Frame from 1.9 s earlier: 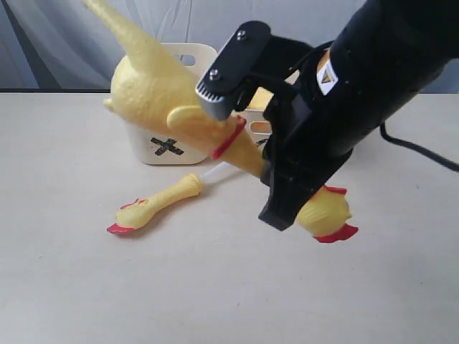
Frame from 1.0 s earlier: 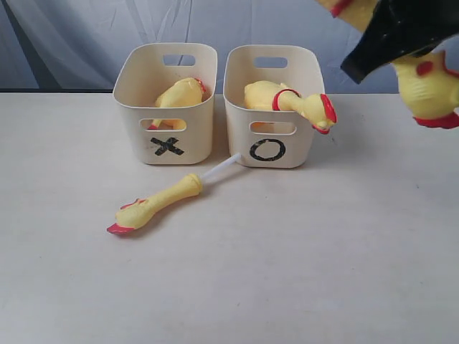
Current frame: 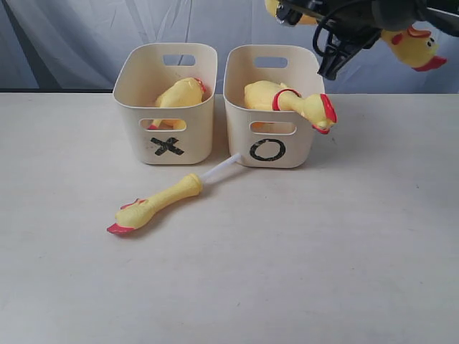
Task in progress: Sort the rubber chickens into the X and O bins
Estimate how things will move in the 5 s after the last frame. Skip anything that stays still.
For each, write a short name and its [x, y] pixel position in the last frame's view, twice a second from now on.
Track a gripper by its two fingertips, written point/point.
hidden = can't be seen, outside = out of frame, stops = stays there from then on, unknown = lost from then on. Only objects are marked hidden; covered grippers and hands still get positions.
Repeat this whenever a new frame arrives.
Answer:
whole yellow rubber chicken: [348, 24] [334, 28] [321, 31] [307, 34] [307, 45] [307, 56] [312, 63] [316, 66] [317, 51] [306, 37] [287, 48]
robot's right gripper: [374, 36]/[380, 26] [358, 62]/[362, 53] [364, 68]/[369, 59] [340, 60]/[346, 53] [339, 77]/[346, 72] [337, 84]/[343, 79] [340, 83]/[346, 77] [338, 83]/[348, 74] [343, 70]/[350, 64] [335, 43]/[342, 37] [301, 60]/[309, 56]

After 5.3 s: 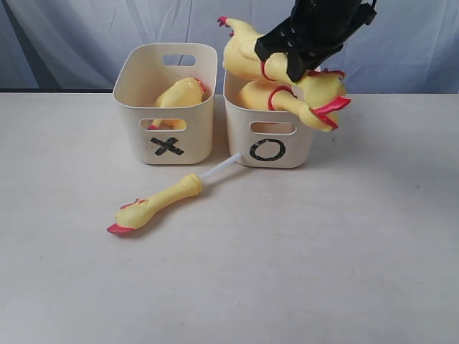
whole yellow rubber chicken: [276, 67] [276, 65] [278, 47] [289, 60] [302, 64] [308, 67] [303, 82] stops
robot's left gripper: outside outside outside outside outside outside outside outside outside outside/[12, 150] [50, 136]/[84, 155]
robot's right gripper: [294, 77]/[301, 74] [293, 76]/[301, 74] [298, 59]/[307, 56] [310, 70]/[318, 66] [323, 73]/[330, 69] [327, 75]/[334, 71] [324, 70]/[341, 60] outside outside outside outside

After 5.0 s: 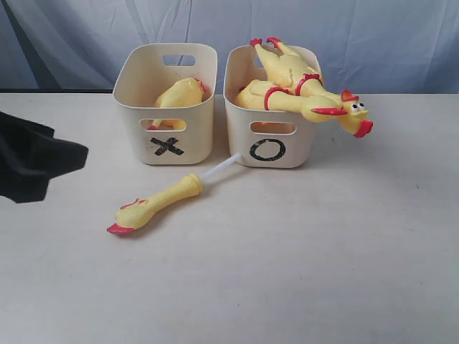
rubber chicken head and neck with white tube: [166, 198] [166, 198] [166, 198] [166, 198] [166, 198] [162, 206] [153, 225] [141, 168] [146, 130] [154, 101] [162, 72]
robot's left gripper: [50, 136]/[84, 155] [98, 171]/[126, 198] [141, 175]/[167, 207] [153, 187]/[172, 220] [160, 182]/[177, 214] [166, 199]/[172, 211] [154, 227]/[159, 239] [133, 180]/[142, 191] [159, 36]/[172, 46] [168, 25]/[180, 33] [165, 59]/[175, 65]

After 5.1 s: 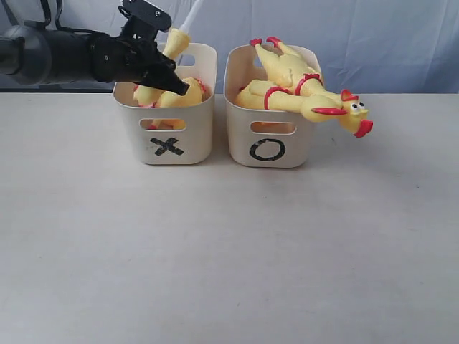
rubber chicken head and neck with white tube: [164, 66] [159, 78] [153, 91] stops
robot's left gripper: [164, 65]/[174, 72] [150, 66]/[175, 82] [145, 56]/[170, 72] [134, 63]/[134, 63] [105, 85]/[105, 85] [26, 107]/[27, 108] outside outside outside stops

